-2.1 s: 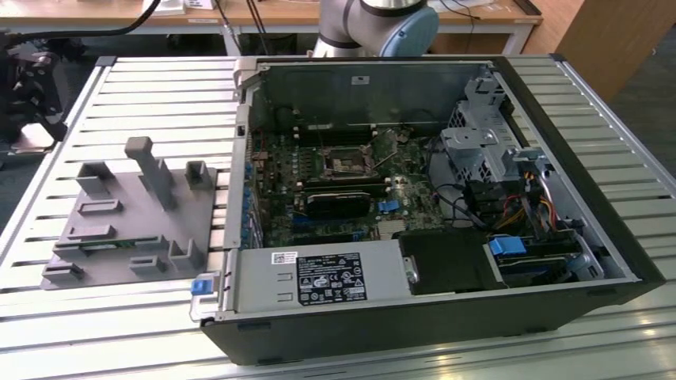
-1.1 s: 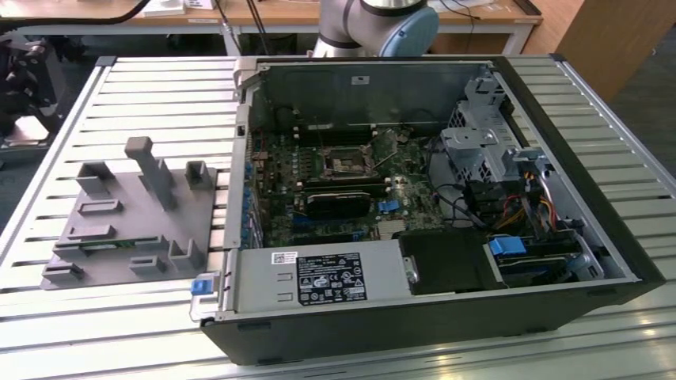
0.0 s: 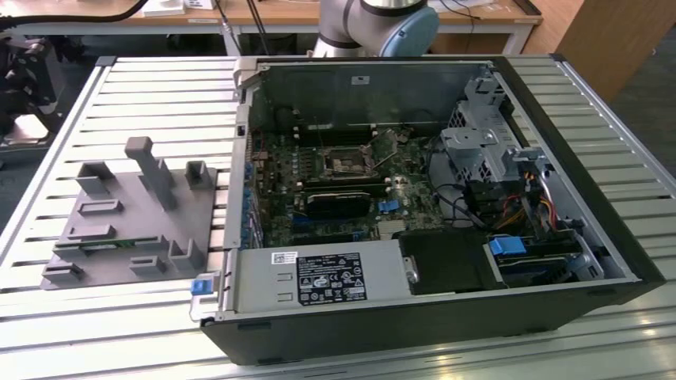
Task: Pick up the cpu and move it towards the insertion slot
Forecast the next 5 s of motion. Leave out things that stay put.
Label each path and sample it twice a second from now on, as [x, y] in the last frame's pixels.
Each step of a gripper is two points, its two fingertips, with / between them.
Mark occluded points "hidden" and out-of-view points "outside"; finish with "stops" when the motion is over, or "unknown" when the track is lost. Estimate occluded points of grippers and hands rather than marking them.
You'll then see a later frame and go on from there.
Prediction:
square silver CPU: [25, 129] [25, 127] [25, 126] [23, 123] [21, 120] [18, 117] [14, 110] [9, 103] [10, 99] [18, 99] [26, 98]
gripper: [51, 126]/[9, 128] [51, 125]/[9, 128] [51, 124]/[8, 126] [50, 122]/[7, 125] [48, 120]/[5, 122] [43, 115]/[0, 117] [38, 107]/outside [32, 98]/outside [33, 94]/outside [45, 94]/outside [52, 94]/[7, 96]

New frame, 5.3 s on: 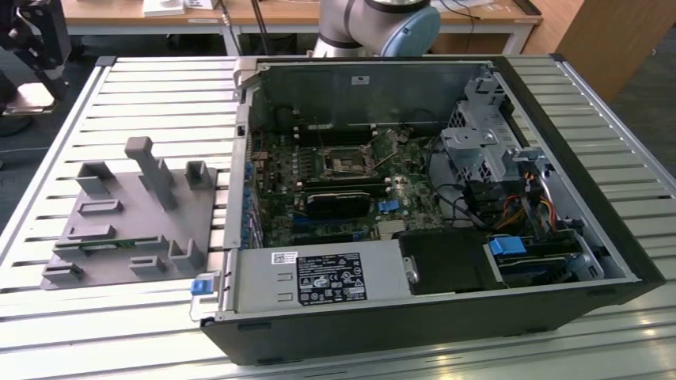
square silver CPU: [31, 98] [39, 98] [51, 98] [64, 97] [80, 96] [95, 96] [109, 95] [119, 93] [130, 92] [140, 90] [151, 88]
gripper: [57, 93]/[12, 95] [66, 93]/[21, 95] [76, 93]/[32, 95] [89, 93]/[44, 95] [103, 92]/[59, 94] [118, 92]/[75, 94] [132, 91]/[89, 93] [145, 90]/[102, 92] [155, 89]/[113, 90] [165, 86]/[124, 87] [175, 83]/[134, 84]

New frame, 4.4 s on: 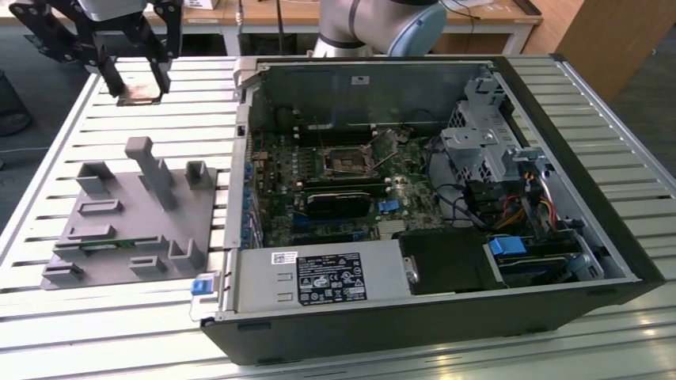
square silver CPU: [138, 91] [149, 88] [159, 85] [169, 83] [180, 80] [193, 77] [208, 75] [222, 72] [235, 70] [245, 68] [250, 66]
gripper: [163, 86]/[121, 88] [173, 83]/[132, 85] [182, 80]/[142, 82] [192, 78]/[152, 79] [201, 75]/[162, 77] [214, 73]/[175, 74] [228, 71]/[190, 73] [241, 69]/[204, 70] [253, 67]/[217, 68] [266, 65]/[229, 66] [270, 63]/[234, 64]

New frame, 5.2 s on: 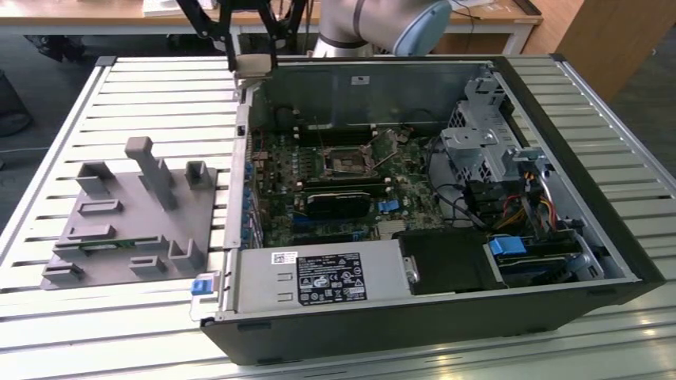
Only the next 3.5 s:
square silver CPU: [252, 65] [267, 65] [282, 65] [296, 65] [312, 64] [326, 64] [338, 64] [349, 64]
gripper: [272, 63]/[237, 64] [286, 63]/[250, 64] [302, 62]/[267, 63] [316, 62]/[283, 63] [328, 62]/[295, 63] [342, 62]/[310, 63] [357, 62]/[325, 63] [366, 63]/[335, 64]

